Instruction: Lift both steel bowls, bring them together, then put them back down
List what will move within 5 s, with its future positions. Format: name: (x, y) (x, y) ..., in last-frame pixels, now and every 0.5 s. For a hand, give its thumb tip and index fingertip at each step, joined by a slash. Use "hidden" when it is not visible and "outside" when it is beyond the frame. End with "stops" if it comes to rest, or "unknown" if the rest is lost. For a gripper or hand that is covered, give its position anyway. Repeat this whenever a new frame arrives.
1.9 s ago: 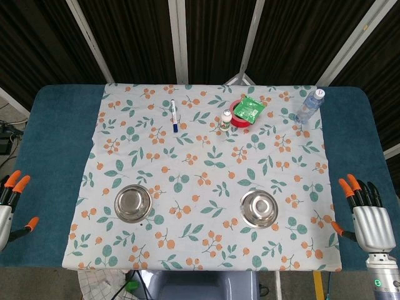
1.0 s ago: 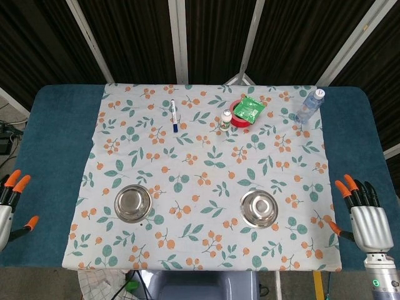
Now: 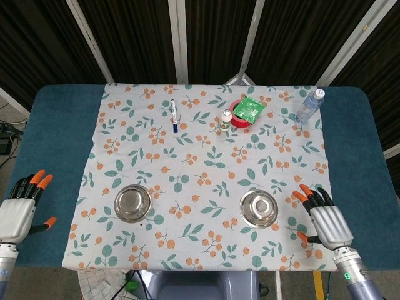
steel bowl: (259, 209) (259, 209) (259, 209) (259, 209) (258, 209) (258, 209) (257, 209) (259, 208) (262, 204) (265, 201) (268, 200)
left robot hand: (55, 218)/(51, 176) (52, 217)/(46, 173) (49, 217)/(42, 174) (49, 217)/(42, 174) (49, 217)/(41, 173) (49, 216)/(41, 173) (50, 215)/(43, 173) (57, 217)/(53, 175) (82, 221)/(86, 180) (112, 224)/(123, 185) (127, 224)/(143, 187)
right robot hand: (298, 233)/(294, 193) (269, 234)/(259, 196) (253, 227)/(245, 191) (256, 225)/(249, 190) (256, 225)/(250, 191) (256, 224)/(250, 192) (256, 224)/(250, 192) (259, 223)/(253, 191) (262, 220)/(257, 188) (265, 218)/(259, 184) (267, 216)/(262, 182)

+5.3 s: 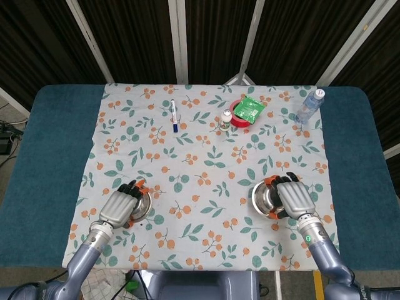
steel bowl: (132, 204) (132, 203) (132, 203) (132, 203) (131, 202) (130, 200) (134, 194) (136, 183) (136, 167) (152, 159) (171, 164)
steel bowl: (271, 199) (272, 198) (273, 197) (275, 196) (275, 195) (276, 194) (274, 190) (269, 179) (272, 159) (272, 148) (257, 154)
left robot hand: (130, 225)/(148, 189) (132, 223)/(146, 189) (132, 222)/(146, 189) (132, 222)/(145, 189) (132, 220)/(143, 188) (133, 218)/(142, 186) (137, 214)/(144, 180) (138, 204)/(143, 167) (140, 189)/(142, 149) (157, 182)/(156, 139) (176, 187)/(175, 144)
right robot hand: (269, 215)/(264, 181) (271, 215)/(266, 180) (272, 213)/(267, 179) (273, 212)/(269, 178) (273, 212)/(270, 178) (274, 211)/(271, 177) (272, 207)/(269, 172) (267, 196)/(266, 159) (269, 176)/(272, 139) (269, 165)/(273, 127) (256, 173)/(257, 133)

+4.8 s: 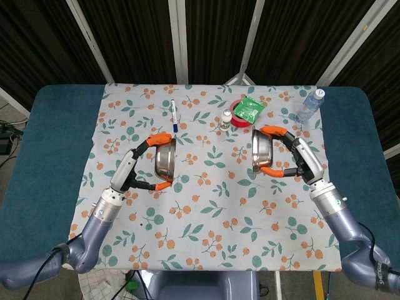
steel bowl: (166, 161) (180, 168) (186, 171) (193, 175) (198, 179) (190, 177) (179, 176) (199, 186) (197, 186) (166, 172) (150, 176)
steel bowl: (262, 151) (249, 160) (241, 165) (229, 174) (218, 179) (224, 175) (232, 171) (215, 181) (217, 179) (249, 171) (263, 182)
left robot hand: (171, 184)/(170, 140) (184, 193)/(184, 149) (190, 196)/(189, 154) (197, 200)/(196, 159) (203, 204)/(202, 164) (195, 203)/(194, 163) (184, 202)/(182, 162) (205, 213)/(203, 173) (200, 212)/(201, 174) (165, 195)/(173, 161) (148, 195)/(160, 164)
right robot hand: (261, 169)/(262, 129) (249, 179)/(248, 138) (240, 185)/(240, 142) (229, 194)/(228, 151) (218, 201)/(216, 158) (225, 195)/(223, 153) (233, 190)/(232, 149) (215, 202)/(212, 159) (217, 201)/(214, 157) (248, 189)/(247, 151) (263, 199)/(260, 165)

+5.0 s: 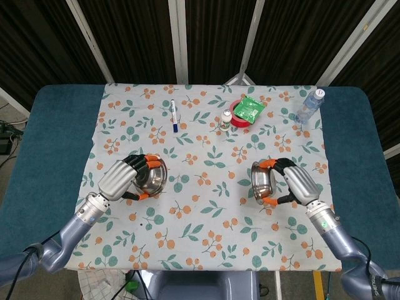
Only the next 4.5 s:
steel bowl: (150, 176) (143, 183) (139, 186) (136, 190) (136, 194) (133, 200) stops
steel bowl: (263, 182) (269, 187) (278, 187) (280, 193) (276, 201) (270, 204) stops
left robot hand: (148, 195)/(160, 164) (141, 200)/(154, 170) (139, 203)/(152, 173) (137, 206)/(149, 177) (136, 212)/(149, 181) (132, 217)/(148, 181) (126, 217)/(144, 179) (129, 216)/(147, 177) (97, 211)/(106, 167) (59, 225)/(56, 182)
right robot hand: (263, 199)/(260, 165) (269, 204)/(263, 171) (279, 205)/(269, 175) (283, 211)/(269, 182) (279, 219)/(266, 189) (279, 219)/(264, 186) (283, 219)/(268, 182) (283, 217)/(270, 177) (296, 217)/(300, 175) (311, 232)/(314, 191)

